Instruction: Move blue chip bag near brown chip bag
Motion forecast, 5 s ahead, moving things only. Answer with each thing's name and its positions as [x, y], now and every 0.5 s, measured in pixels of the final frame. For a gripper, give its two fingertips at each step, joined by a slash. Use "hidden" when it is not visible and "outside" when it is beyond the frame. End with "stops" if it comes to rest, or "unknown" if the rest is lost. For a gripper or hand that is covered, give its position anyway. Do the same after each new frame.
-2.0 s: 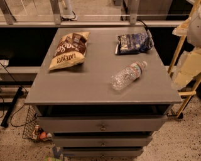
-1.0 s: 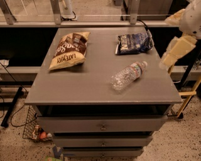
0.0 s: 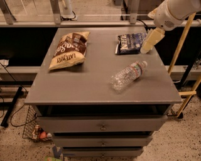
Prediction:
robot gripper: [143, 51]/[149, 15] [137, 53]/[142, 19] [130, 52]/[132, 21] [126, 52]/[127, 26] [122, 52]/[123, 32] [119, 51]/[119, 37] [118, 47]/[118, 42] [120, 45]/[120, 40] [124, 42]/[123, 37] [128, 44]/[128, 34] [129, 52]/[133, 27]

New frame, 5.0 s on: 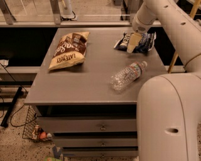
blue chip bag: [136, 42] [136, 42] [136, 43] [136, 42] [138, 40] [134, 36] [130, 31] [126, 33] [111, 36] [100, 39] [93, 43]
robot gripper: [129, 52]/[133, 27] [127, 55]/[130, 30] [126, 56]/[128, 34] [125, 52]/[126, 37] [126, 43]/[125, 39] [123, 37]/[123, 33] [120, 32]/[119, 28] [116, 34]/[115, 29] [103, 36]/[100, 30] [93, 39]/[89, 32] [88, 43]/[83, 36]

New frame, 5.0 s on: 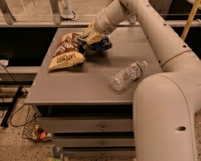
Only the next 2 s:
blue chip bag: [93, 43] [93, 44] [94, 46] [95, 47] [96, 49]
robot gripper: [88, 43]/[83, 36] [87, 45]/[82, 38] [94, 44]/[88, 30] [105, 42]/[98, 17] [116, 41]/[107, 5]

